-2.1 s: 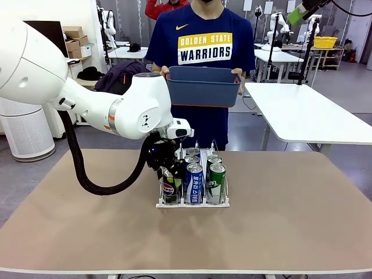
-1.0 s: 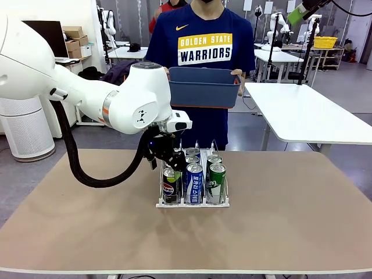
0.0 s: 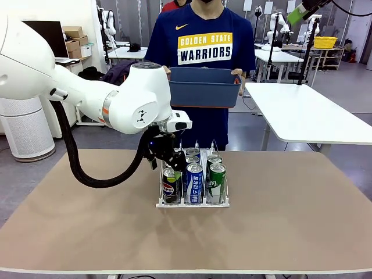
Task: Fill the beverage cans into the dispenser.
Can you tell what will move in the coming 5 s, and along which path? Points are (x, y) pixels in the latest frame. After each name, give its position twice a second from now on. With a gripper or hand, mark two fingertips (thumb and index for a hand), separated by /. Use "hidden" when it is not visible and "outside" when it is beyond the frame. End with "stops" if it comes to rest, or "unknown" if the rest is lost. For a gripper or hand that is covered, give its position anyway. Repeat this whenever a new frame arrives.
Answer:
blue-gray plastic bin: (204, 88) (204, 89) (203, 89) (203, 90) (202, 89) (204, 88) (204, 87) (202, 88) (202, 90) (196, 91) (191, 88)
hand on the left: (170, 73)/(168, 90) (170, 74)/(168, 93) (170, 75)/(167, 96) (173, 76)/(168, 98) (172, 76)/(167, 98) (173, 77)/(169, 98) (173, 77)/(169, 99) (171, 77)/(167, 98) (172, 76)/(167, 98) (167, 77)/(161, 98) (161, 77)/(156, 98)
hand on the right: (231, 73)/(240, 91) (231, 73)/(240, 92) (231, 74)/(240, 92) (231, 73)/(240, 92) (230, 73)/(239, 92) (225, 70)/(233, 78) (218, 72)/(221, 75) (213, 79)/(208, 84) (211, 82)/(205, 87) (211, 74)/(206, 77) (228, 41)/(230, 37)
robot's left gripper: (177, 177)/(156, 168) (180, 174)/(158, 166) (165, 144)/(147, 138) (132, 87)/(121, 83) (130, 45)/(118, 41) (131, 49)/(120, 44) (134, 41)/(121, 37) (137, 25)/(122, 23) (131, 11)/(115, 8) stops

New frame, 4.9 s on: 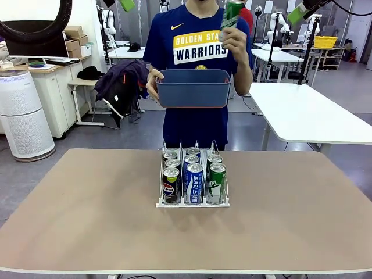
green Chilsung cider can: (231, 21) (261, 55) (257, 59) (260, 63) (256, 66) (257, 66) (258, 66) (259, 66) stops
blue-gray plastic bin: (193, 89) (181, 84) (173, 87) (174, 88) (178, 84) (185, 85) (187, 85) stops
hand on the left: (163, 78)/(158, 98) (152, 74)/(146, 96) (144, 76)/(138, 98) (144, 77)/(138, 99) (148, 73)/(142, 95) (155, 73)/(150, 95) (157, 74)/(151, 95) stops
hand on the right: (223, 34)/(223, 29) (246, 67)/(256, 68) (241, 70)/(252, 72) (244, 74)/(255, 76) (242, 70)/(251, 80) (243, 70)/(251, 80) (244, 70)/(252, 80) (245, 70)/(253, 80) stops
robot's right gripper: (298, 19)/(283, 25) (298, 19)/(283, 25) (298, 19)/(283, 25) (298, 19)/(283, 25) (298, 19)/(283, 25) (298, 24)/(283, 29) (294, 34)/(279, 39) (292, 43)/(276, 48) (285, 53)/(270, 56) (278, 59)/(264, 62) (273, 62)/(260, 64)

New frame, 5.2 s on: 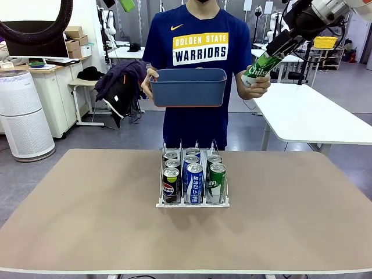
hand on the right: (248, 69)/(256, 80) (247, 70)/(256, 81) (247, 70)/(255, 81) (246, 71)/(255, 82) (246, 71)/(255, 83) (246, 71)/(255, 83) (246, 71)/(256, 83) (246, 71)/(256, 83) (248, 74)/(262, 85) (251, 78)/(271, 89) (254, 81)/(281, 93)

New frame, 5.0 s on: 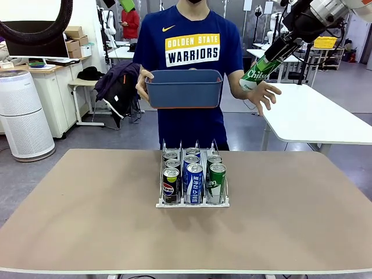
green Chilsung cider can: (260, 71) (260, 71) (263, 74) (277, 85) (281, 109) (282, 136) (281, 153) (269, 159) (245, 170) (239, 176) (236, 182)
blue-gray plastic bin: (184, 89) (195, 88) (203, 87) (203, 88) (202, 89) stops
hand on the left: (153, 77)/(148, 99) (163, 76)/(159, 98) (172, 75)/(167, 97) (172, 75)/(167, 98) (171, 76)/(167, 98) stops
hand on the right: (254, 81)/(281, 93) (245, 78)/(257, 101) (238, 75)/(238, 106) (238, 73)/(238, 101) (237, 74)/(236, 101) (235, 76)/(235, 102) stops
robot's right gripper: (268, 68)/(260, 69) (268, 68)/(260, 69) (268, 68)/(260, 70) (287, 76)/(274, 77) (294, 123)/(282, 125) (291, 144)/(283, 148) (291, 146)/(282, 150) (278, 150)/(266, 154) (255, 165)/(241, 170) (249, 176)/(236, 182) (249, 177)/(235, 181)

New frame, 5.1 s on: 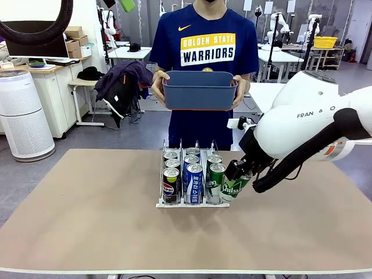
green Chilsung cider can: (235, 183) (230, 182) (226, 179) (223, 177) (221, 178) (219, 180) (216, 183) stops
green Chilsung cider can: (216, 184) (215, 181) (213, 177) stops
green Chilsung cider can: (214, 174) (213, 172) (212, 168) stops
robot's right gripper: (246, 179)/(233, 182) (241, 176)/(227, 179) (237, 172)/(224, 174) (236, 171)/(223, 173) (233, 173)/(220, 175) (230, 176)/(217, 179) (235, 174)/(215, 178) (236, 166)/(215, 171) (240, 159)/(219, 165) (244, 153)/(224, 158) (243, 153)/(223, 159)

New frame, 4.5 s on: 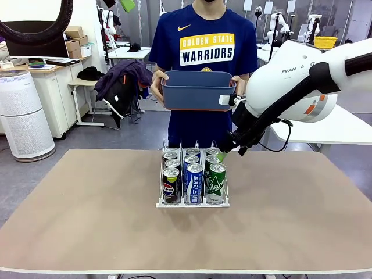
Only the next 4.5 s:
robot's right gripper: (244, 153)/(224, 158) (243, 153)/(223, 159) (243, 151)/(223, 157) (250, 109)/(233, 112) (260, 76)/(244, 76) (262, 36)/(244, 34) (269, 17)/(250, 14) (269, 14)/(250, 11) stops

